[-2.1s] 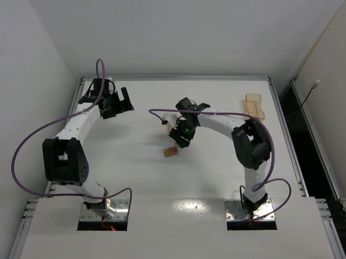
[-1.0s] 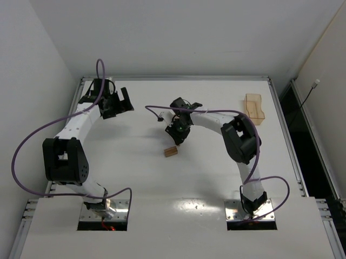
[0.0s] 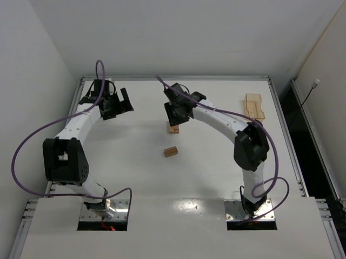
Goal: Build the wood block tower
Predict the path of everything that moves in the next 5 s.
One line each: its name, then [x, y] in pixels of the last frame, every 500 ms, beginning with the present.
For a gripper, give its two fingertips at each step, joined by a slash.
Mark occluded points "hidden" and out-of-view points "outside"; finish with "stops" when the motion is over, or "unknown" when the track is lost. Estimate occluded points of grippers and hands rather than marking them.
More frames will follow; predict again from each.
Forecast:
dark brown wood block: [171, 152] [171, 152] [171, 152] [171, 152] [171, 152] [171, 152] [171, 152] [171, 152] [171, 152] [171, 153] [172, 141]
robot's right gripper: [171, 125]/[175, 123] [168, 126]/[172, 125] [171, 126]/[175, 125] [171, 125]/[175, 124] [168, 125]/[178, 124] [174, 129]/[183, 121] [182, 157]/[176, 143] [172, 154]/[167, 144] [171, 155]/[167, 145] [171, 155]/[170, 152] [171, 155]/[171, 151]

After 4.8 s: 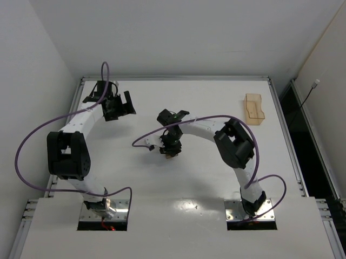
dark brown wood block: [171, 153] [174, 116] [178, 108] [178, 116] [176, 118] [175, 118] [175, 119] [175, 119] [175, 119] hidden [175, 119]
robot's left gripper: [121, 118]/[136, 112] [113, 119]/[129, 113] [113, 119]/[129, 113] [113, 119]/[129, 113] [113, 119]/[130, 113] [113, 119]/[130, 113] [114, 120]/[130, 114] [87, 128]/[102, 116] [69, 140]/[81, 125] stops
robot's right gripper: [171, 155]/[170, 152] [167, 119]/[169, 116] [177, 109]/[181, 109] [175, 114]/[178, 114] [173, 118]/[177, 118] [173, 118]/[176, 118] [169, 118]/[178, 118] [180, 110]/[188, 107] [155, 136]/[156, 132] [138, 152]/[137, 150] [132, 162]/[132, 160]

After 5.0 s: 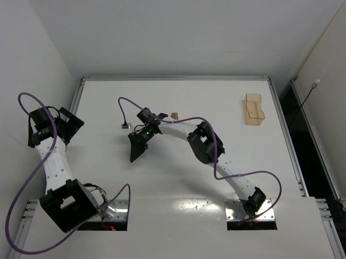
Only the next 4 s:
robot's left gripper: [71, 139]/[83, 124] [75, 140]/[87, 125] [71, 135]/[83, 120] [76, 147]/[87, 135] [96, 176]/[106, 161] [96, 179]/[106, 161] [89, 184]/[99, 165] [89, 181]/[98, 163] [99, 135]/[114, 125]
robot's right gripper: [132, 162]/[132, 161] [116, 152]/[119, 150] [112, 162]/[114, 161] [121, 154]/[124, 154] [153, 111]/[157, 110] [164, 119]/[168, 118] [166, 119]/[171, 119] [168, 117]/[174, 116] [186, 109]/[198, 105]

